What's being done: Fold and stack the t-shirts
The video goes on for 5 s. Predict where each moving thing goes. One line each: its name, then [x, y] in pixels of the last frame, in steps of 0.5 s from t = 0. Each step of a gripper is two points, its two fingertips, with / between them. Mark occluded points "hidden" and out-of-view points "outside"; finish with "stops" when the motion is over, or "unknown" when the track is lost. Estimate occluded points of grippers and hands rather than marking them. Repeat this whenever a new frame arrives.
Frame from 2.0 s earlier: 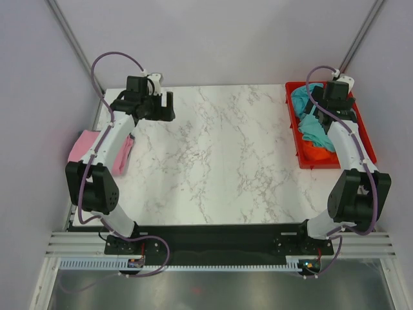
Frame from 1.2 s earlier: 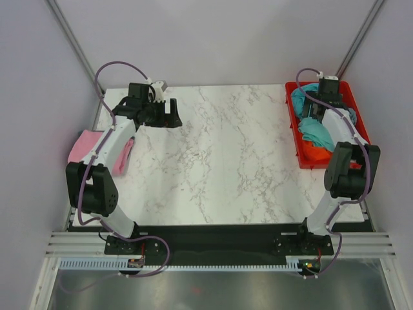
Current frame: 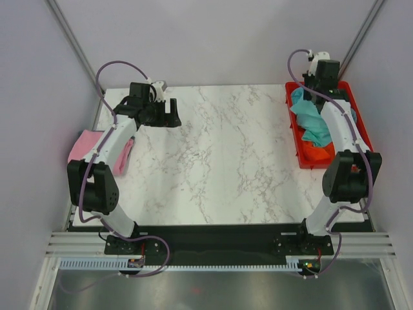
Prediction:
mint green t-shirt: [316, 121] [259, 109] [247, 106] [229, 93] [216, 119] [234, 175] [234, 175] [234, 177] [231, 176] stops
robot's left gripper: [162, 123]/[180, 123] [153, 120]/[173, 120] [150, 117]/[170, 117] [146, 115]/[167, 115] [143, 115]/[164, 115] [167, 149]/[183, 148] [189, 163]/[202, 160] [194, 164]/[206, 161] [197, 154]/[197, 154] [195, 151]/[196, 150] [183, 149]/[199, 149]
robot's right gripper: [308, 91]/[308, 91] [262, 47]/[262, 47] [257, 50]/[257, 50] [226, 26]/[226, 26] [246, 76]/[246, 76] [266, 139]/[266, 139] [262, 138]/[275, 137] [267, 141]/[280, 138] [253, 171]/[258, 164] [249, 180]/[252, 173] [250, 177]/[252, 174]

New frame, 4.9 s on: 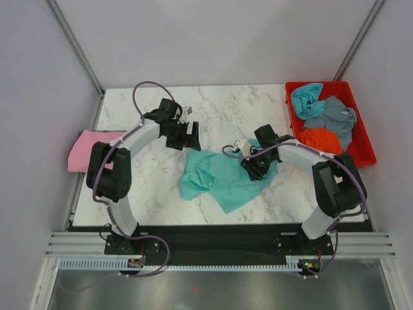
mint green t-shirt: [229, 175] [229, 175] [229, 175] [228, 165] [226, 165] [231, 156] [232, 146] [211, 110] [208, 124] [210, 141] [210, 141]
robot's left gripper: [183, 149]/[200, 149] [182, 149]/[199, 149] [181, 148]/[198, 148] [181, 148]/[198, 149] [187, 153]/[197, 154] [186, 170]/[196, 170] [194, 157]/[194, 157] [181, 86]/[181, 86] [186, 137]/[187, 138] [184, 128]/[199, 130] [178, 104]/[193, 106]
robot's right gripper: [250, 179]/[253, 173] [249, 178]/[251, 174] [249, 177]/[249, 177] [245, 135]/[245, 135] [248, 141]/[248, 141] [258, 113]/[258, 113] [265, 101]/[265, 101] [258, 79]/[258, 79] [255, 110]/[255, 110] [251, 146]/[251, 146] [251, 139]/[253, 137]

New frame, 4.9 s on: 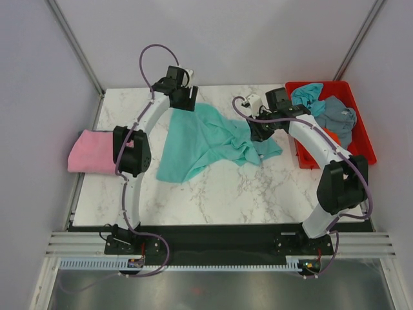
robot's left gripper: [179, 107]/[194, 109] [172, 100]/[185, 104] [171, 101]/[184, 104] [171, 101]/[185, 105] [171, 104]/[184, 107] [171, 105]/[185, 108] [172, 105]/[185, 108] [171, 104]/[185, 108] [167, 98]/[182, 102] [175, 103]/[186, 107] [177, 105]/[188, 108]
robot's right gripper: [251, 139]/[253, 137] [251, 140]/[253, 138] [249, 142]/[254, 137] [252, 160]/[255, 149] [248, 154]/[251, 144] [246, 150]/[248, 143] [246, 149]/[247, 144] [247, 129]/[247, 129] [246, 109]/[246, 109] stops

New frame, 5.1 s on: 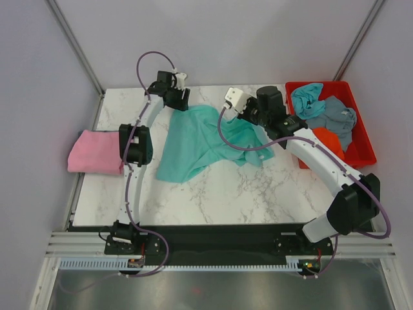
mint green t-shirt: [209, 141] [209, 141] [212, 108] [229, 120] [212, 149] [213, 149] [214, 149] [215, 149] [217, 150] [219, 150] [227, 153]
robot's left gripper: [177, 105]/[188, 108] [180, 110]/[180, 110] [171, 60]/[171, 60] [161, 122]/[162, 122] [159, 166]/[169, 160] [174, 174]/[180, 173] [178, 179]/[186, 179] [182, 183]/[189, 183] [187, 183]/[189, 183] [188, 182]/[188, 182] [176, 132]/[176, 132]
robot's right gripper: [246, 108]/[246, 108] [246, 107]/[246, 107] [285, 66]/[285, 66] [292, 89]/[292, 89] [274, 119]/[274, 119] [270, 124]/[270, 124] [269, 123]/[269, 123] [270, 122]/[270, 122] [270, 121]/[270, 121] [272, 120]/[272, 120] [297, 86]/[297, 86]

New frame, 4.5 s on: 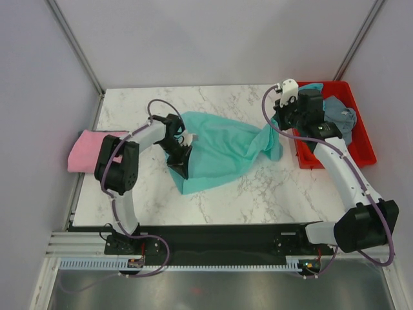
mint green t-shirt: [219, 150] [228, 154] [236, 157] [245, 161] [234, 195] [226, 185] [220, 162] [216, 147] [216, 151] [217, 156] [216, 160]
robot's left gripper: [188, 178]/[188, 178] [171, 128]/[171, 128] [125, 103]/[125, 103] [95, 120]/[95, 120] [121, 134]/[121, 134] [151, 154]/[151, 154] [145, 113]/[145, 113] [147, 105]/[147, 105] [148, 101]/[148, 101] [149, 113]/[149, 113] [149, 131]/[149, 131]
robot's right gripper: [274, 116]/[274, 116] [301, 84]/[301, 84] [352, 74]/[352, 74] outside [356, 107]/[356, 107] [285, 109]/[285, 109] [271, 99]/[271, 99] [267, 86]/[267, 86] [268, 88]/[268, 88] [274, 94]/[274, 94] [275, 115]/[275, 115]

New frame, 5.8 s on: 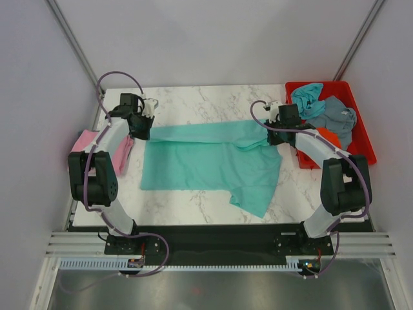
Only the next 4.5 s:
mint green t-shirt: [216, 161] [216, 161] [216, 161] [216, 161] [216, 161] [216, 159] [215, 150] [212, 145] stops
robot's left gripper: [149, 138]/[149, 138] [142, 140]/[151, 142] [146, 151]/[156, 155] [149, 146]/[158, 150] [156, 145]/[165, 148] [159, 141]/[167, 143] [158, 133]/[167, 134] [159, 123]/[168, 125] [154, 127]/[164, 129] [155, 140]/[165, 141]
robot's right gripper: [268, 140]/[268, 140] [262, 146]/[272, 142] [265, 174]/[269, 166] [267, 201]/[265, 191] [245, 173]/[248, 166] [246, 146]/[253, 144] [242, 134]/[250, 133] [243, 130]/[251, 129] [252, 152]/[256, 144] [254, 194]/[253, 184]

